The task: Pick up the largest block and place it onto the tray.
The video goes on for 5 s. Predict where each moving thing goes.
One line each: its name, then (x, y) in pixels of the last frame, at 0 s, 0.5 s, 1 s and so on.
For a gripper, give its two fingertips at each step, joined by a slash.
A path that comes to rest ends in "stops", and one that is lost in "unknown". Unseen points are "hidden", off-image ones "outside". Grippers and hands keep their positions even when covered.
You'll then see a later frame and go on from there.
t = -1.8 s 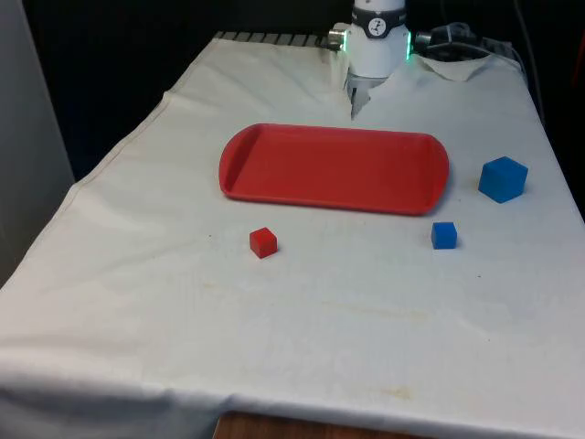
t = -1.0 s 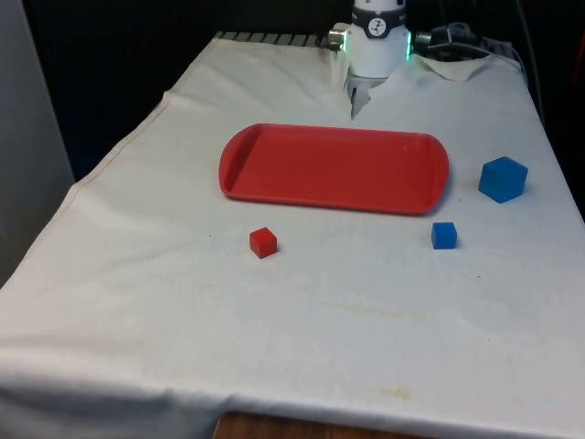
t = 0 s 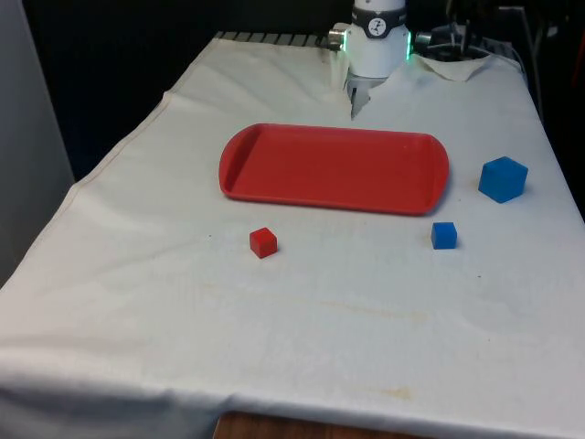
large blue block: (503, 179) (503, 179) (503, 179) (503, 179) (503, 179) (503, 179) (503, 179) (502, 179) (501, 175) (497, 152) (482, 130)
robot gripper: (462, 56)/(535, 57) (492, 84)/(558, 86) (501, 120)/(564, 120) (492, 138)/(552, 137) (485, 155)/(543, 151) (478, 170)/(534, 164) (477, 178)/(528, 171) (481, 182)/(522, 171) (485, 181)/(517, 167) (479, 158)/(513, 143) (463, 137)/(499, 121)

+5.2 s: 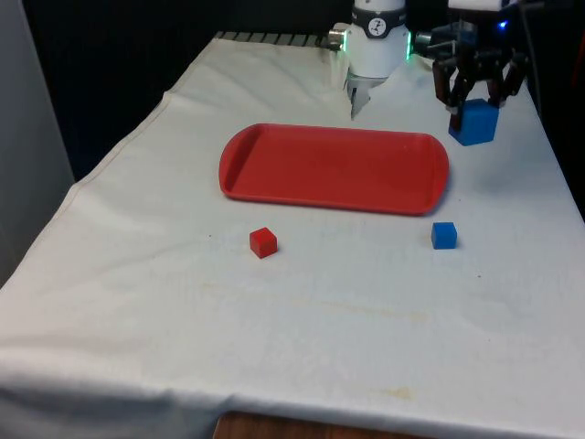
large blue block: (473, 122) (450, 108) (418, 104) (385, 112) (363, 128) (341, 144) (333, 152) stops
robot gripper: (454, 129)/(492, 113) (431, 115)/(467, 100) (399, 112)/(435, 97) (367, 117)/(402, 105) (346, 133)/(380, 124) (325, 149)/(357, 143) (317, 156)/(350, 152) (313, 159)/(352, 154) (310, 156)/(356, 151) (308, 152)/(360, 146) (311, 147)/(366, 138)

